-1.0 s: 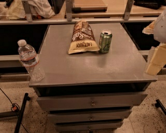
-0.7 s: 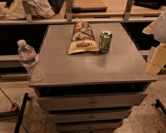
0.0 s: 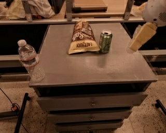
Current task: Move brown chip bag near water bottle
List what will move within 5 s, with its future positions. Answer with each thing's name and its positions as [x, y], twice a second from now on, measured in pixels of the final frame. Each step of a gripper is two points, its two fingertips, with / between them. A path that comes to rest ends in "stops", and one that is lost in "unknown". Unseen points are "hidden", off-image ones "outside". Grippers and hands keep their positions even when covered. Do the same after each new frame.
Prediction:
brown chip bag: [83, 38] [83, 38] [83, 38] [83, 38] [83, 38] [83, 38] [83, 39] [83, 39] [83, 39] [87, 40] [94, 41]
robot gripper with tan fingers: [130, 52]/[132, 13] [111, 32]/[114, 3] [92, 24]/[98, 0] [83, 29]/[90, 6] [82, 38]/[87, 16] [81, 46]/[86, 25] [80, 49]/[84, 30] [80, 49]/[84, 34] [80, 49]/[83, 38] [86, 51]/[88, 40] [96, 54]/[96, 42]

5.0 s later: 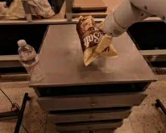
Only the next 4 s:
brown chip bag: [94, 41] [94, 43] [91, 46] [81, 50] [74, 52] [71, 53] [67, 55] [63, 58] [63, 63]
robot gripper with tan fingers: [96, 54]/[96, 42] [100, 56]/[98, 44] [97, 59]/[94, 45] [88, 61]/[85, 47] [81, 62]/[77, 49] [77, 62]/[74, 49] [73, 64]/[70, 50] [70, 66]/[66, 49] [69, 67]/[61, 44]

